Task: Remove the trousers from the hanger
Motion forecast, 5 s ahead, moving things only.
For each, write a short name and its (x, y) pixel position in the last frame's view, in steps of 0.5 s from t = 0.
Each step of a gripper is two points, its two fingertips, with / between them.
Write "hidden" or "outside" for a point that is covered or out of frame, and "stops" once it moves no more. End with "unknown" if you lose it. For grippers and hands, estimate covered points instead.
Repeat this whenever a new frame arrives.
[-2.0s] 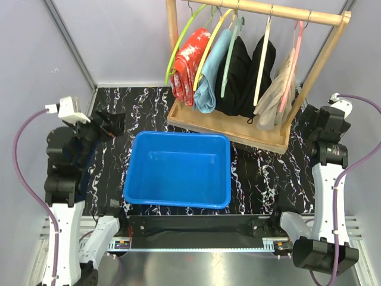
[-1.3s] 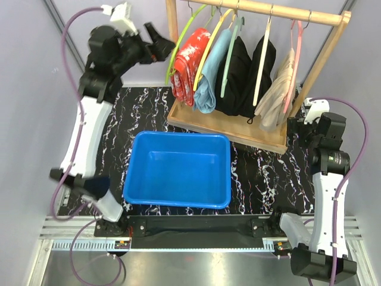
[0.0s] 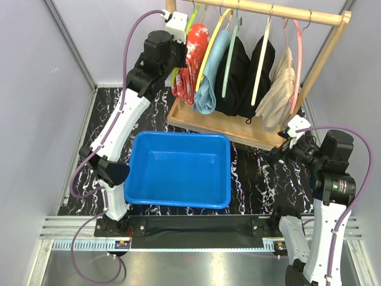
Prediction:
red and white trousers: (189, 63) (182, 71) (172, 88) (155, 103) (142, 111) (143, 114) (140, 116) (142, 113) (153, 109) (164, 103) (182, 113)
lime green hanger: (188, 38) (175, 44) (161, 61) (146, 77) (132, 88) (128, 92) (123, 94) (124, 94) (132, 95) (140, 95) (136, 113)
robot's left gripper: (183, 48)/(185, 48) (170, 56)/(173, 57) (152, 74)/(155, 75) (139, 95)/(142, 95) (131, 102)/(133, 102) (129, 106)/(131, 106) (126, 110)/(128, 110) (125, 114)/(127, 113) (128, 114)/(130, 113) (131, 124)/(133, 123) (128, 135)/(130, 134)
robot's right gripper: (260, 150)/(278, 133) (254, 152)/(267, 131) (231, 160)/(234, 136) (182, 155)/(181, 130) (144, 137)/(154, 113) (133, 129)/(147, 107) (135, 118)/(135, 118) (141, 93)/(141, 92) (152, 91)/(152, 90) (162, 90)/(163, 90) (190, 78)/(190, 77)

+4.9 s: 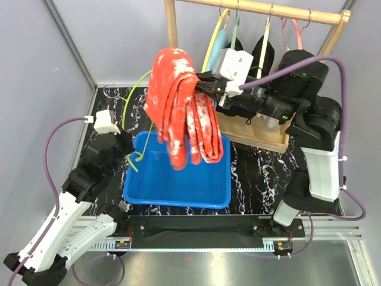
red and white trousers: (182, 107) (182, 146) (197, 156) (210, 166) (191, 172) (181, 175) stops
lime green hanger: (138, 113) (125, 110) (121, 112) (119, 114) (126, 118) (138, 121) (152, 100) (166, 58) (185, 33) (189, 35) (188, 34)
robot's left gripper: (128, 134)/(130, 134) (115, 136)/(117, 135) (104, 139)/(106, 139) (107, 139)/(109, 139) (112, 141)/(114, 141) (118, 141)/(120, 141) (129, 115)/(131, 116) (140, 72)/(142, 73) (160, 43)/(162, 44) (166, 45)/(168, 46) (158, 45)/(176, 52)
robot's right gripper: (188, 77)/(189, 76) (182, 119)/(182, 119) (203, 135)/(203, 135) (201, 150)/(201, 146) (165, 160)/(167, 143) (173, 165)/(170, 139) (204, 158)/(205, 134) (235, 156)/(245, 135) (240, 158)/(253, 141) (242, 158)/(255, 142) (243, 158)/(257, 142)

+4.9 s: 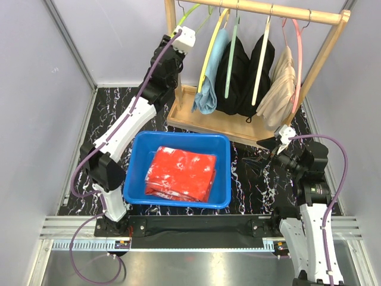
lime green hanger: (188, 35) (184, 34) (182, 33) (181, 34) (181, 36) (180, 37) (180, 37) (181, 37) (177, 38) (171, 39) (174, 38)
light blue trousers: (211, 73) (211, 73) (211, 73) (210, 72) (205, 71) (202, 67) (196, 69) (186, 86) (183, 100) (174, 103) (172, 106)
yellow hanger: (213, 47) (213, 47) (213, 47) (212, 47) (207, 44) (200, 42) (189, 44) (178, 58) (170, 73) (161, 79) (159, 80)
black trousers: (233, 77) (233, 77) (233, 77) (232, 77) (229, 77) (227, 78) stops
robot's left gripper: (161, 46)/(172, 50) (146, 40)/(174, 47) (178, 49)/(200, 52) (197, 58)/(215, 58) (205, 60)/(207, 60) (199, 57)/(201, 58) (188, 57)/(190, 57) (175, 74)/(177, 74) (168, 92)/(170, 92) (160, 96)/(162, 96) (159, 97)/(161, 97)
robot's right gripper: (243, 158)/(256, 142) (244, 157)/(257, 142) (244, 156)/(259, 144) (246, 154)/(261, 142) (247, 153)/(262, 142) (247, 153)/(262, 142) (246, 156)/(260, 143) (243, 161)/(253, 145) (215, 160)/(219, 137) (175, 138)/(185, 116) (162, 123)/(175, 106)

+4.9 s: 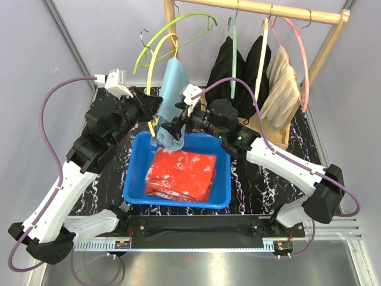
lime green hanger: (173, 38) (182, 35) (180, 36) stops
light blue trousers: (172, 105) (171, 106) (181, 88) (190, 71) (192, 74) (195, 102) (198, 130) (199, 154) (185, 168) (171, 177) (170, 177)
yellow hanger: (160, 80) (158, 82) (161, 71) (164, 60) (168, 83) (161, 107) (156, 127) (154, 130) (150, 130) (149, 124) (156, 111)
robot's left gripper: (159, 97)/(161, 97) (157, 100)/(159, 100) (156, 96)/(157, 96) (154, 94)/(156, 94) (157, 108)/(159, 108) (146, 143)/(148, 143) (140, 147)/(142, 147) (139, 151)/(141, 151) (136, 151)/(138, 151) (132, 146)/(134, 147) (143, 133)/(146, 133)
robot's right gripper: (162, 124)/(175, 105) (170, 107)/(170, 107) (189, 61)/(189, 61) (198, 41)/(198, 41) (198, 42)/(198, 42) (208, 43)/(208, 43) (197, 99)/(197, 99) (201, 124)/(201, 124) (175, 150)/(176, 145) (167, 169)/(167, 147) (202, 159)/(205, 138)

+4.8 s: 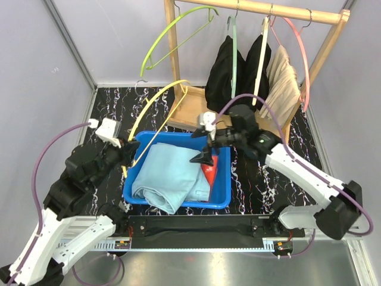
yellow hanger: (152, 122) (165, 88) (179, 54) (185, 39) (186, 38) (185, 36) (182, 36) stops
black trousers: (225, 78) (225, 78) (225, 78) (225, 78) (225, 78) (225, 78) (225, 78) (225, 78) (225, 74) (223, 67) (216, 64)
mint green hanger: (233, 56) (233, 56) (233, 56) (233, 56) (233, 56) (233, 56) (233, 56) (233, 56) (229, 54) (220, 48) (211, 45)
robot's left gripper: (138, 141)/(140, 142) (156, 111)/(158, 111) (170, 63)/(172, 64) (178, 47)/(180, 48) (175, 54)/(177, 55) (160, 54)/(183, 58) (160, 51)/(183, 53) (213, 65)/(234, 67) (220, 60)/(233, 62) (220, 60)/(222, 60) (209, 54)/(211, 55)
robot's right gripper: (191, 161)/(191, 138) (222, 160)/(231, 144) (237, 154)/(250, 140) (239, 153)/(253, 138) (239, 153)/(253, 138) (241, 151)/(255, 137) (241, 151)/(256, 136) stops

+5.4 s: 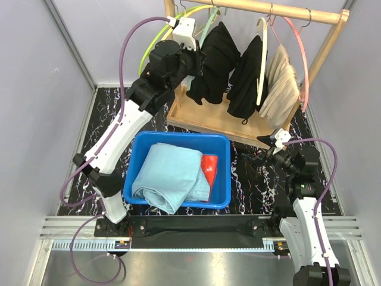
black trousers: (213, 64) (210, 81) (201, 90) (195, 93) (186, 91) (192, 81) (196, 66) (206, 62) (243, 85) (228, 115) (211, 159)
mint green hanger: (204, 45) (201, 57) (191, 68) (181, 73) (177, 73) (181, 73) (188, 60) (183, 69) (175, 99) (168, 102) (168, 101)
robot's left gripper: (202, 54)/(204, 55) (195, 71)/(197, 71) (183, 82)/(185, 83) (175, 90)/(177, 91) (170, 96)/(172, 97) (170, 102)/(172, 103) (166, 99)/(168, 100) (162, 112)/(164, 112) (159, 124)/(161, 124) (152, 122)/(154, 123) (147, 126)/(149, 126)
robot's right gripper: (243, 153)/(257, 137) (234, 156)/(243, 134) (210, 147)/(216, 124) (199, 107)/(208, 86) (196, 77)/(197, 75) (202, 48)/(202, 47) (208, 31)/(208, 30) (223, 13)/(223, 13) (262, 3)/(262, 2) (220, 65)/(220, 65) (207, 134)/(207, 134)

